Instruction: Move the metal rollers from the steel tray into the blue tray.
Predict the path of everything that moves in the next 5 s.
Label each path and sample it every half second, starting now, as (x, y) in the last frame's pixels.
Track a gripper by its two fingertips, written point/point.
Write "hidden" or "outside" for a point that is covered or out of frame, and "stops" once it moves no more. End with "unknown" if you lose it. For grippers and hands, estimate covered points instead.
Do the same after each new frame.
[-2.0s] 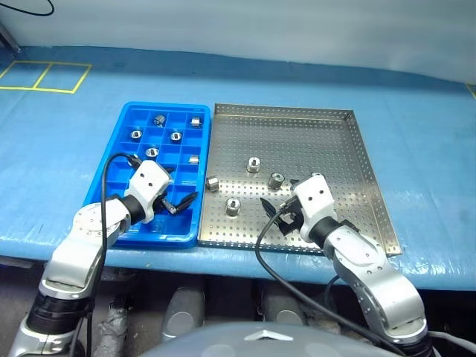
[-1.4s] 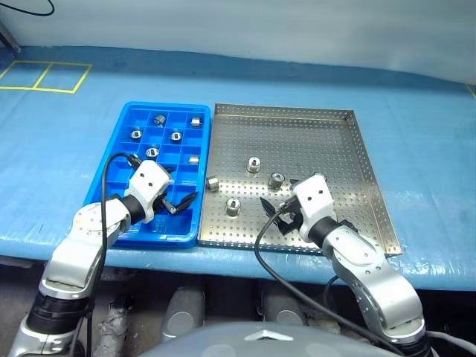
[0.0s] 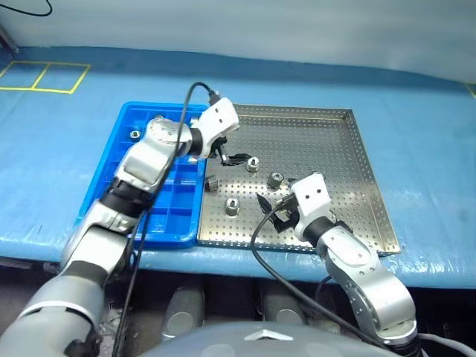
metal roller: (252, 164) (242, 163) (201, 154) (152, 143) hidden hidden hidden hidden (109, 175) stops
metal roller: (232, 206) (223, 207) (226, 206) (230, 205) (235, 204) (234, 204) (235, 203) (227, 204) (221, 204) (226, 185) (239, 151)
metal roller: (211, 183) (201, 186) (204, 184) (209, 182) (216, 180) (215, 181) (216, 180) (206, 182) hidden hidden (200, 183)
metal roller: (275, 180) (265, 178) (268, 178) (273, 178) hidden (278, 178) (279, 178) (270, 177) (265, 176) stops
left gripper: (227, 141)/(251, 156) (237, 153)/(249, 173) (199, 149)/(208, 164) (149, 139)/(160, 149) (120, 160)/(131, 166) (113, 166)/(126, 173) (145, 140)/(177, 152) (218, 152)/(233, 176) (227, 183)/(227, 212) (235, 173)/(235, 196) (251, 143)/(253, 157)
right gripper: (257, 193)/(288, 179) (260, 199)/(293, 187) (254, 195)/(285, 183) (245, 194)/(275, 180) (236, 194)/(265, 178) (235, 196)/(264, 178) (238, 196)/(267, 179) (242, 194)/(273, 180) (247, 193)/(279, 183) stops

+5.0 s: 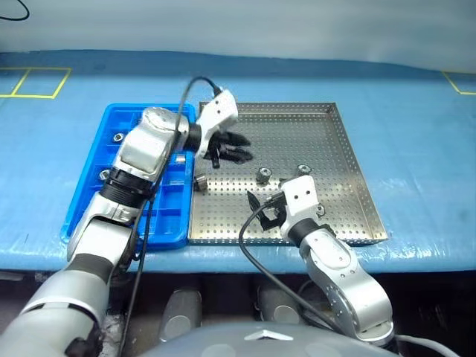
metal roller: (105, 176) hidden hidden hidden (124, 166) (122, 167) (121, 168) stops
metal roller: (239, 151) (245, 160) (250, 168) (255, 173) hidden hidden hidden hidden hidden hidden (265, 175)
metal roller: (200, 183) (201, 181) (203, 179) (208, 174) (218, 164) (216, 162) (215, 159) (214, 156) (214, 152) (219, 150) (222, 141)
left gripper: (251, 143)/(253, 157) (226, 139)/(233, 152) (202, 135)/(212, 146) (179, 152)/(186, 159) (178, 187)/(181, 194) (186, 188)/(189, 195) (194, 189)/(197, 196) (198, 190)/(201, 197) stops
right gripper: (248, 190)/(280, 179) (244, 188)/(274, 177) (240, 185)/(267, 175) (228, 186)/(246, 175) (209, 185)/(230, 167) (210, 177)/(229, 160) (211, 168)/(228, 153) (210, 162)/(225, 149) (210, 156)/(221, 147) (216, 152)/(225, 145) (219, 144)/(227, 136)

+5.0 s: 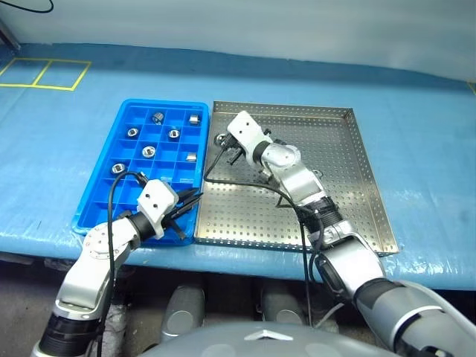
metal roller: (118, 169) (120, 168) (119, 169) (120, 168) (120, 168) (120, 167) (120, 167) (122, 167) (120, 166) (106, 173) (103, 175)
metal roller: (265, 175) hidden (265, 176) (266, 176) (267, 176) (267, 176) (266, 177) (266, 177) hidden (254, 174) (252, 173)
metal roller: (222, 141) (174, 139) (167, 158) (168, 164) (168, 163) (168, 163) (168, 165) (165, 170) (167, 172) hidden (151, 177)
metal roller: hidden hidden (276, 181) (277, 182) (277, 182) (278, 182) (277, 182) (277, 182) (274, 183) (265, 178) (263, 177)
left gripper: (199, 188)/(203, 194) (199, 184)/(203, 190) (190, 190)/(194, 196) (181, 200)/(185, 206) (179, 205)/(184, 210) (178, 210)/(182, 215) (178, 212)/(182, 217) (182, 210)/(186, 215) (193, 197)/(196, 202) (205, 154)/(209, 158) (215, 166)/(219, 171)
right gripper: (219, 144)/(227, 136) (173, 143)/(179, 135) (165, 162)/(172, 154) (166, 167)/(173, 159) (166, 166)/(173, 159) (166, 166)/(173, 159) (166, 168)/(173, 161) (163, 175)/(178, 160) (210, 85)/(237, 76) (274, 158)/(296, 152) (258, 183)/(277, 170)

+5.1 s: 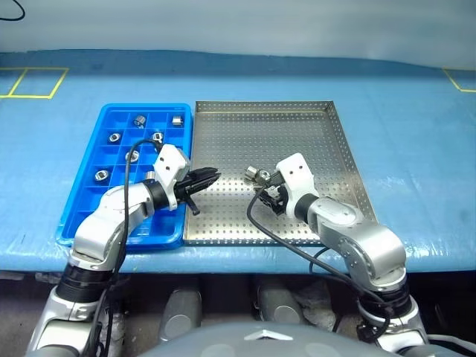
metal roller: (251, 173) (253, 173) (255, 173) (252, 161) (244, 138) (242, 138) (243, 138) (243, 137) (244, 137) (245, 136) (247, 135)
metal roller: (263, 177) (264, 177) (266, 178) (260, 167) (242, 148) (240, 148) (241, 147) (240, 147) (239, 147) (245, 146) (250, 145)
left gripper: (217, 169)/(221, 174) (216, 173)/(220, 177) (215, 176)/(218, 180) (214, 176)/(218, 180) (214, 173)/(217, 178) (215, 174)/(218, 178) (212, 177)/(216, 181) (211, 179)/(214, 183) stops
right gripper: (255, 188)/(274, 174) (253, 189)/(272, 173) (257, 187)/(273, 171) (268, 181)/(276, 170) (274, 175)/(283, 166) (257, 161)/(274, 152) (245, 145)/(264, 143) (237, 145)/(258, 143) (229, 144)/(251, 143) (237, 145)/(253, 143) (244, 145)/(257, 143)

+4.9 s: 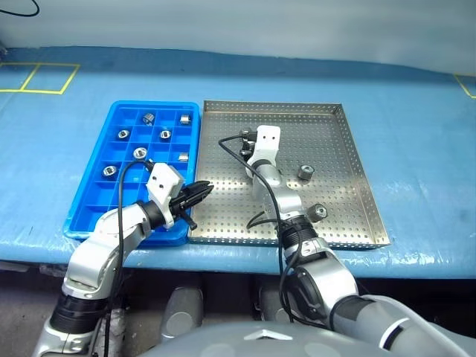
metal roller: (246, 135) (251, 135) (248, 176) (239, 176) (232, 169) (225, 160) (208, 177) (216, 178) (225, 178) (234, 178) (252, 151)
metal roller: (248, 145) (257, 144) (264, 179) (255, 179) (246, 172) (240, 164) (225, 177) (228, 177) (231, 175) (234, 174) (257, 143)
left gripper: (210, 181)/(214, 186) (211, 177)/(215, 181) (199, 140)/(204, 144) (209, 162)/(215, 164) (210, 173)/(215, 172) (210, 169)/(213, 167) (213, 165)/(219, 159) (209, 165)/(213, 160) (204, 165)/(208, 161) (199, 165)/(202, 161) (208, 162)/(216, 164)
right gripper: (242, 145)/(255, 144) (251, 146)/(264, 143) (256, 184)/(271, 176) (247, 183)/(263, 175) (239, 175)/(254, 167) (233, 167)/(248, 159) (219, 184)/(233, 172) (221, 183)/(236, 171) (223, 181)/(239, 170) (225, 178)/(242, 169) (249, 145)/(264, 141)

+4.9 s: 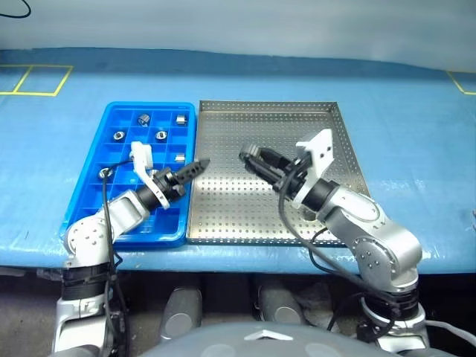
metal roller: (247, 158) (272, 125) (247, 144) (230, 170) (229, 170) (228, 170) (229, 169) (230, 167) (232, 159) (227, 159) (224, 153)
metal roller: (250, 152) (283, 106) (257, 124) (231, 154) (230, 154) (230, 155) (231, 154) (233, 151) (235, 141) (227, 143) (220, 136)
left gripper: (205, 162)/(210, 160) (216, 162)/(239, 180) (221, 150)/(245, 173) (225, 153)/(249, 181) (225, 154)/(245, 178) (227, 156)/(242, 176) (229, 158)/(243, 176) (231, 157)/(244, 173) (233, 149)/(246, 165) (228, 149)/(241, 162) (225, 144)/(240, 153)
right gripper: (240, 155)/(259, 149) (283, 104)/(286, 109) (255, 122)/(260, 126) (228, 152)/(234, 155) (227, 152)/(233, 155) (226, 152)/(232, 155) (228, 151)/(234, 155) (229, 148)/(235, 152) (232, 139)/(237, 142) (275, 94)/(281, 94) (307, 73)/(312, 71)

